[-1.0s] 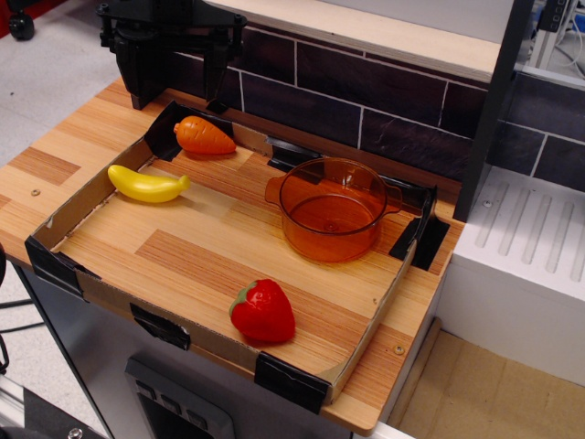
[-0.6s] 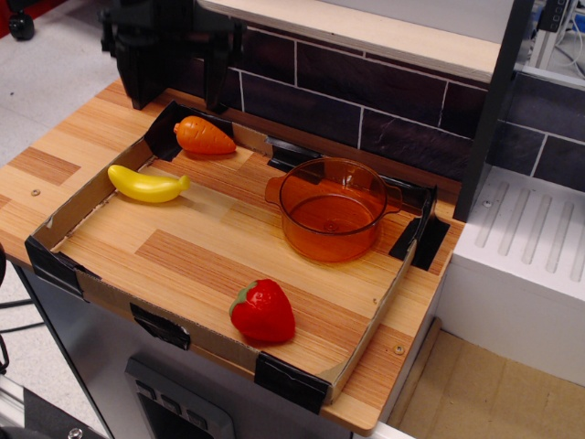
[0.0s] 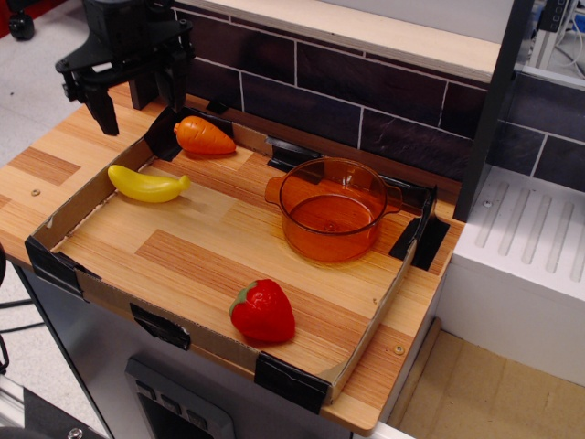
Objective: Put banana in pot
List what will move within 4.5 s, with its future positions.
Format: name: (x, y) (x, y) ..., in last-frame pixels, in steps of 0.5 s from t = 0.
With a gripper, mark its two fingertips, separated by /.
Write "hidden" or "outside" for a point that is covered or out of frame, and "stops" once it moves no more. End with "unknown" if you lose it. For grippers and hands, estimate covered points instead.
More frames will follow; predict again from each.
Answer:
yellow toy banana: (148, 186) (148, 186) (148, 186) (149, 189) (149, 177) (189, 114) (282, 118) (310, 179) (330, 209) (316, 207)
black robot gripper: (112, 134)/(177, 110) (119, 175)/(166, 141) (115, 207)/(163, 175) (127, 210)/(160, 184) (132, 197)/(159, 174) (167, 136)/(192, 114) (257, 138)/(283, 116) (280, 171)/(316, 144) (291, 193)/(335, 164) (276, 118)/(324, 88)

